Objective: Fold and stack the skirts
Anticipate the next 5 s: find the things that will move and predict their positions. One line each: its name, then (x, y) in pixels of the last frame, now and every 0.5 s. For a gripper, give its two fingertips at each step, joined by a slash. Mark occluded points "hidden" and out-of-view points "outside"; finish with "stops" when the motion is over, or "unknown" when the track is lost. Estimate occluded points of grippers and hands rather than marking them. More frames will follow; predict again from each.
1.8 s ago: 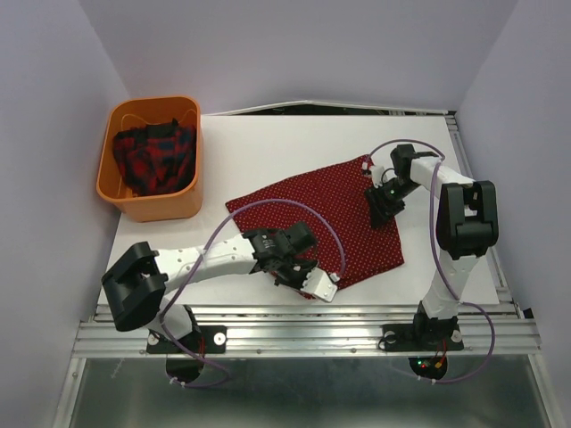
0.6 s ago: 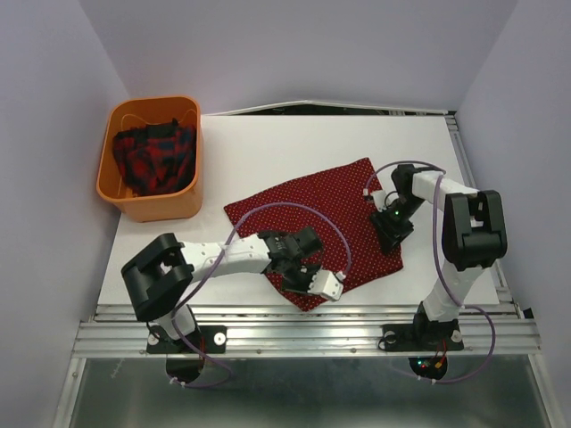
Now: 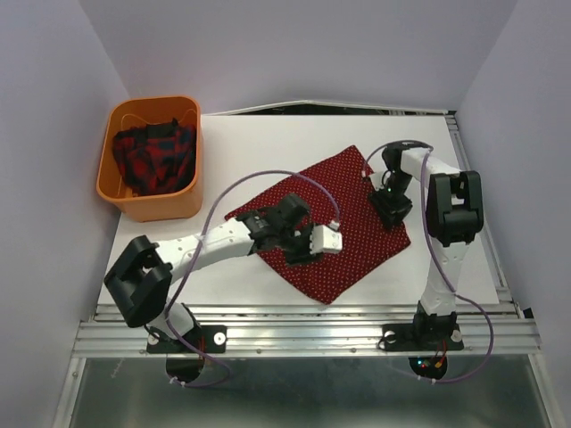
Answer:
red polka-dot skirt: (327, 225) (328, 208) stops
robot's left gripper: (310, 251)/(310, 264) (282, 212)/(289, 224) (279, 221)/(286, 235) (313, 247)/(314, 267) (333, 254)/(332, 275) (337, 251)/(337, 271) (337, 250)/(337, 271) (338, 250)/(338, 270) (339, 250)/(339, 271) (339, 257)/(338, 278) (351, 252)/(352, 267)
robot's right gripper: (386, 230)/(396, 225) (381, 181)/(394, 174) (405, 198)/(417, 196) (393, 198)/(404, 197) (394, 199)/(403, 198) (396, 203)/(404, 202) (400, 201)/(404, 200) (406, 197)/(406, 197) (413, 199)/(413, 199) (409, 200)/(416, 199) (403, 184)/(412, 183)

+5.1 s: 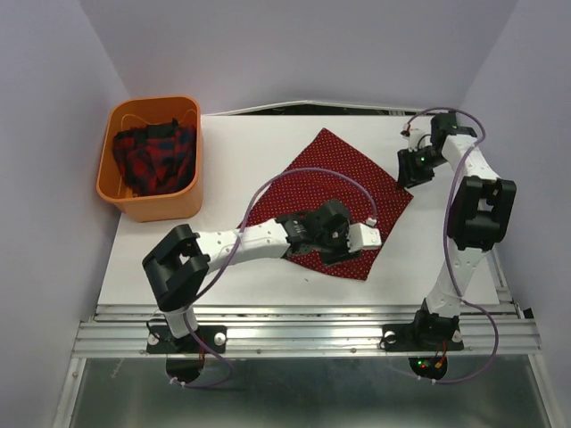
red polka-dot skirt: (330, 209) (332, 208) (334, 213) (333, 226) (327, 230) stops
robot's left gripper: (342, 247)/(344, 260) (292, 240)/(296, 250) (312, 261)/(312, 266) (335, 290)/(334, 297) (289, 244)/(292, 252) (288, 168)/(295, 180) (286, 157)/(294, 168) (276, 137)/(287, 151) (275, 148)/(284, 157) (260, 144)/(270, 149) (279, 154)/(285, 156)
robot's right gripper: (396, 189)/(405, 187) (385, 203)/(393, 201) (380, 193)/(388, 190) (369, 191)/(377, 187) (361, 199)/(370, 195) (357, 185)/(365, 180) (368, 170)/(377, 164) (374, 177)/(388, 168) (380, 182)/(394, 175) stops

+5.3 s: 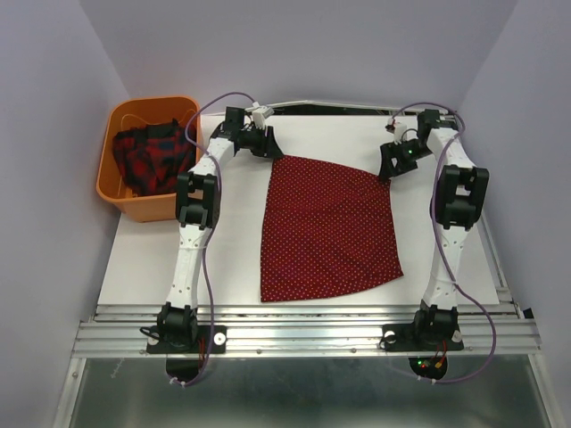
red polka-dot skirt: (327, 230) (327, 230) (327, 227) (328, 204) (328, 226) (328, 228) (329, 230) (331, 236) (331, 240) (332, 242) (332, 250)
robot's left gripper: (279, 155)/(284, 156) (280, 156)/(280, 156) (279, 151)/(279, 151) (266, 137)/(266, 137) (258, 197)/(258, 197) (267, 231)/(267, 231) (266, 226)/(266, 226) (271, 251)/(271, 251) (275, 270)/(275, 270) (279, 265)/(279, 265) (285, 290)/(285, 290)
robot's right gripper: (379, 180)/(392, 176) (382, 180)/(385, 179) (384, 175)/(384, 175) (391, 155)/(391, 155) (391, 196)/(391, 196) (391, 211)/(391, 211) (394, 207)/(394, 207) (399, 229)/(399, 229) (399, 242)/(399, 242) (400, 232)/(400, 232) (403, 240)/(404, 237)

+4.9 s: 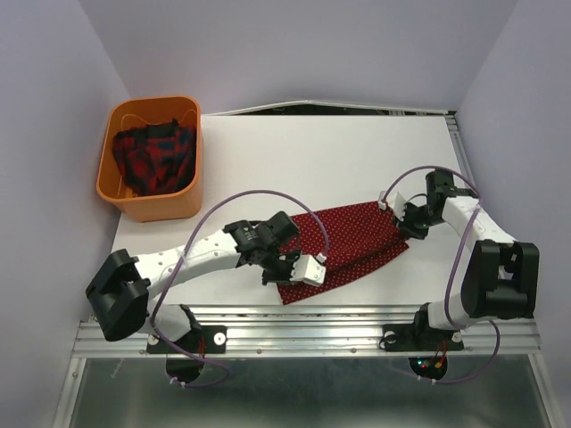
red polka-dot skirt: (335, 249) (321, 255) (321, 255) (322, 256) (324, 254) (324, 252) (324, 252) (324, 252) (333, 237) (322, 219) (296, 220)
robot's left gripper: (288, 285)/(288, 285) (285, 290)/(281, 303) (273, 221)/(276, 232) (262, 224)/(267, 231) (269, 234)/(269, 234) (268, 220)/(268, 220) (259, 213)/(266, 219) (264, 230)/(268, 233) (283, 208)/(283, 208) (273, 166)/(281, 171) (247, 212)/(253, 214)
robot's right gripper: (403, 235)/(403, 234) (405, 240)/(411, 223) (379, 202)/(383, 190) (379, 258)/(380, 248) (378, 260)/(379, 248) (378, 264)/(379, 251) (371, 255)/(373, 238) (375, 252)/(377, 237) (378, 257)/(381, 242) (360, 271)/(360, 256) (296, 273)/(297, 259)

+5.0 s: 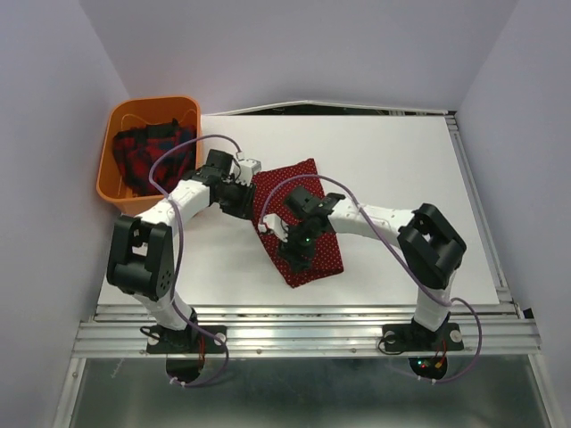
red polka-dot skirt: (296, 220) (295, 221) (294, 221) (305, 229) (310, 231) (310, 231) (310, 231) (310, 231) (310, 238) (310, 248) (311, 249)
robot's left gripper: (247, 215)/(253, 217) (242, 211)/(246, 212) (239, 214)/(243, 215) (272, 201)/(275, 203) (230, 173)/(252, 193) (262, 247)/(262, 276) (282, 272)/(272, 299) (296, 270)/(289, 291) (300, 276)/(299, 281) (308, 294)/(308, 294) (311, 303)/(311, 303)
robot's right gripper: (293, 271)/(294, 257) (317, 220)/(323, 210) (312, 217)/(317, 212) (327, 231)/(332, 227) (325, 242)/(333, 235) (303, 256)/(309, 249) (304, 263)/(310, 257) (305, 263)/(310, 257) (305, 263)/(310, 258) (307, 209)/(319, 199) (308, 205)/(316, 199)

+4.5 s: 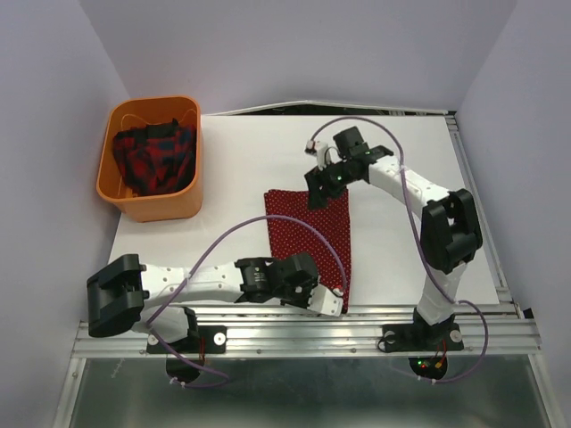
red polka-dot skirt: (310, 248) (311, 249) (312, 250) (311, 243) (310, 243) (310, 243) (310, 243) (310, 242) (310, 242) (310, 242) (355, 222)
robot's left gripper: (308, 294)/(308, 294) (311, 303)/(311, 303) (316, 247)/(316, 247) (308, 221)/(308, 221) (306, 220)/(307, 224) (286, 195)/(293, 202) (297, 203)/(304, 209) (295, 214)/(301, 217) (272, 191)/(289, 200) (223, 169)/(251, 182) (216, 176)/(243, 190)
robot's right gripper: (307, 209)/(319, 198) (308, 205)/(316, 199) (309, 224)/(311, 223) (308, 228)/(310, 226) (305, 216)/(315, 209) (342, 172)/(352, 166) (327, 234)/(331, 229) (329, 228)/(334, 225) (330, 217)/(345, 208) (307, 244)/(321, 230) (353, 232)/(370, 220)

